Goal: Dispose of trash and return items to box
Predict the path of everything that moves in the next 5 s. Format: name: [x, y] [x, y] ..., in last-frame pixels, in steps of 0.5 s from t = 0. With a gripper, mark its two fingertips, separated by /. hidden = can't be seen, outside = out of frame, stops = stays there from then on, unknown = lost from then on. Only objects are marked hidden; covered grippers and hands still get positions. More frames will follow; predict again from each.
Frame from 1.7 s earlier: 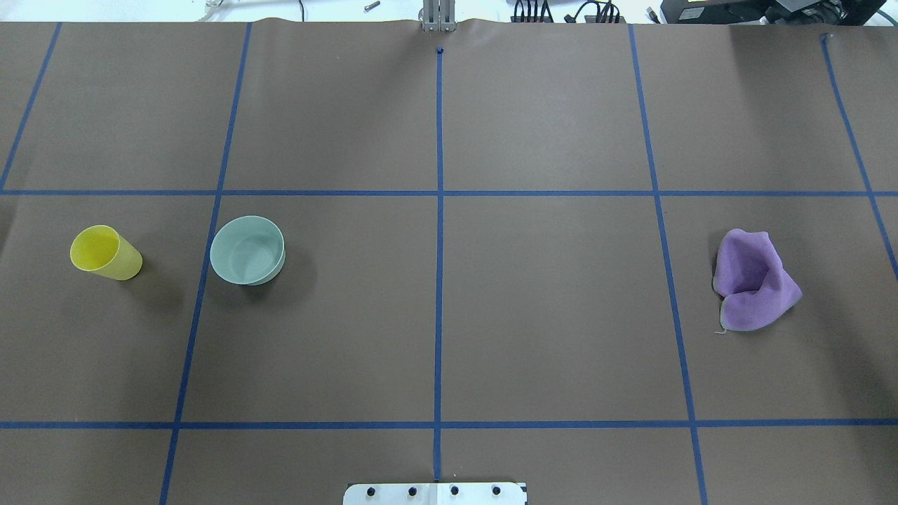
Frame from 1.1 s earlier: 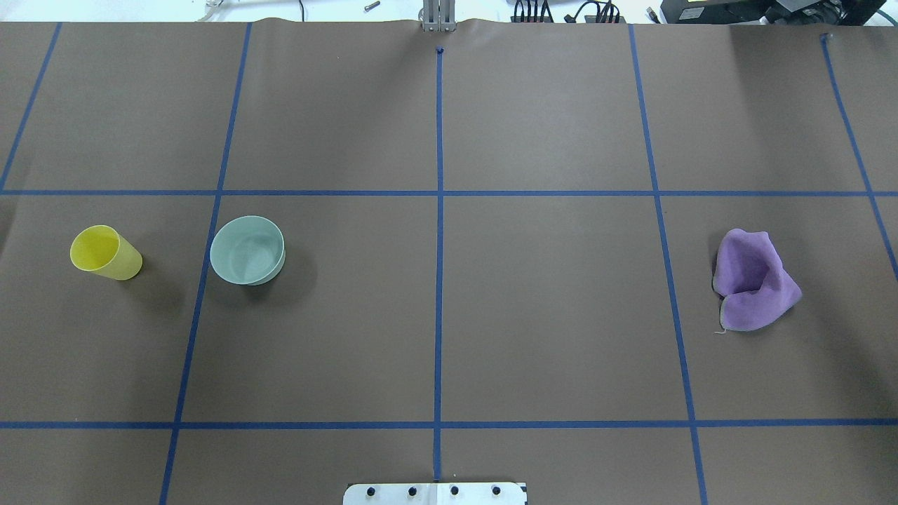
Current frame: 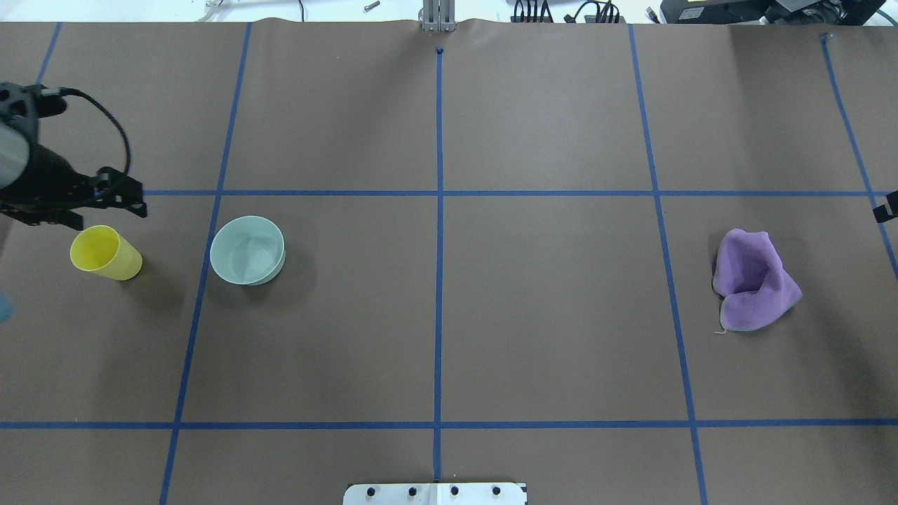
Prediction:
pale green bowl: [247, 251] [247, 251] [247, 251] [252, 250] [163, 220] [70, 189] hidden hidden hidden hidden hidden
robot's left gripper: [86, 222]/[144, 210] [179, 236]/[232, 223] [191, 249]/[236, 239] [214, 249]/[227, 246] [212, 227]/[214, 226] [36, 177]/[37, 177] outside outside outside outside outside

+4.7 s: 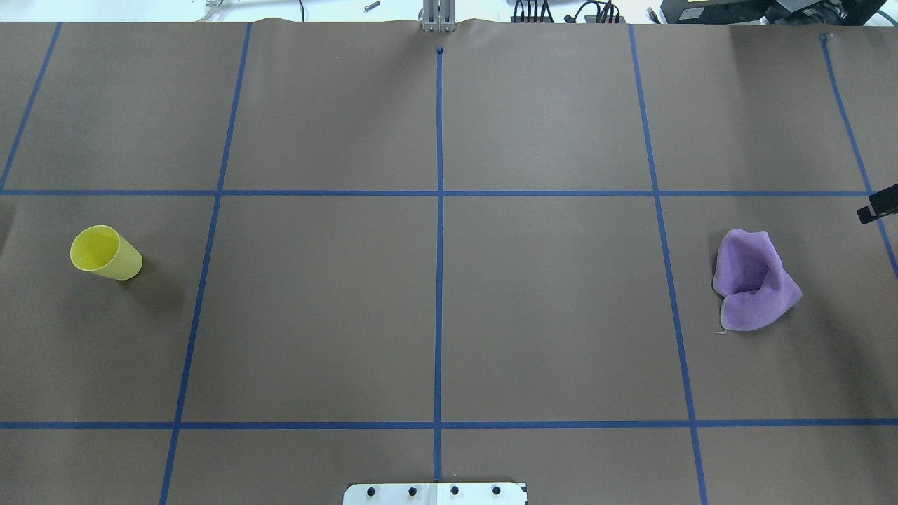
yellow cup: [105, 252] [105, 252] [105, 252] [105, 252] [105, 252] [105, 252] [105, 252] [105, 252] [83, 233] [34, 189] [1, 164]
robot's left gripper: outside outside outside outside/[40, 181] [31, 215]/[83, 203] [39, 244]/[90, 236] [50, 260]/[95, 253] [74, 261]/[97, 258] [72, 245]/[74, 245] outside outside
robot's right gripper: [863, 218]/outside [860, 219]/outside [804, 229]/[855, 224] [749, 248]/[798, 244] [749, 252]/[775, 250] [762, 233]/[762, 233] [770, 215]/[770, 215] [776, 207]/[779, 208] [758, 211]/[794, 212] [738, 241]/[787, 238] [744, 257]/[777, 254]

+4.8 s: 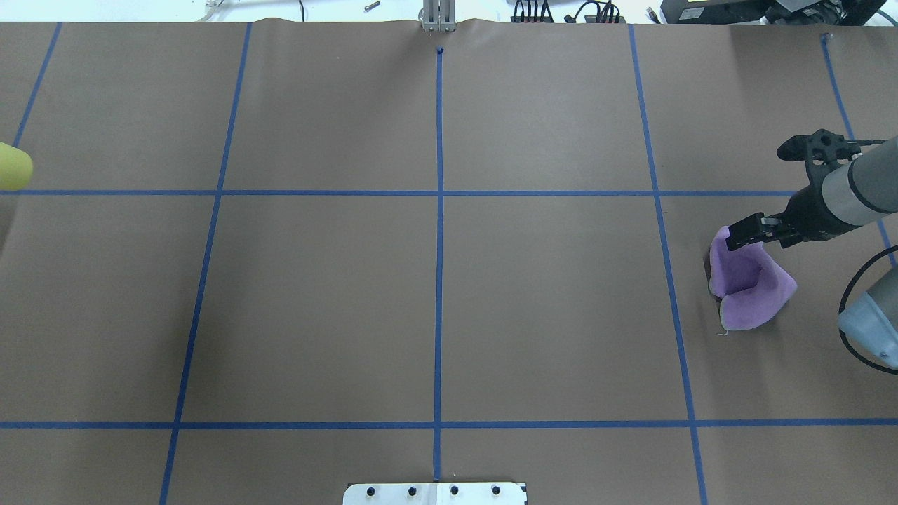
purple cloth: [751, 279] [750, 280] [801, 240] [872, 200] hidden hidden hidden hidden hidden hidden hidden
robot's right gripper: [737, 253]/[784, 249] [759, 261]/[767, 260] [806, 224]/[807, 224] outside outside outside outside outside outside outside outside

